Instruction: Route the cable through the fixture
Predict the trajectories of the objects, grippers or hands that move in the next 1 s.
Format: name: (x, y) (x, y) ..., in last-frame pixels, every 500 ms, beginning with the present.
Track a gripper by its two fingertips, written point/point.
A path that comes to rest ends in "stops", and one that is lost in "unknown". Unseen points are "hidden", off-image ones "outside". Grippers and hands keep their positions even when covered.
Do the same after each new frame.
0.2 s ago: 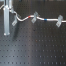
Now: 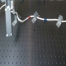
white cable with colored bands: (31, 16) (29, 17) (29, 17)
robot gripper: (14, 14)/(14, 12) (14, 12)/(14, 11) (14, 13)/(14, 12)

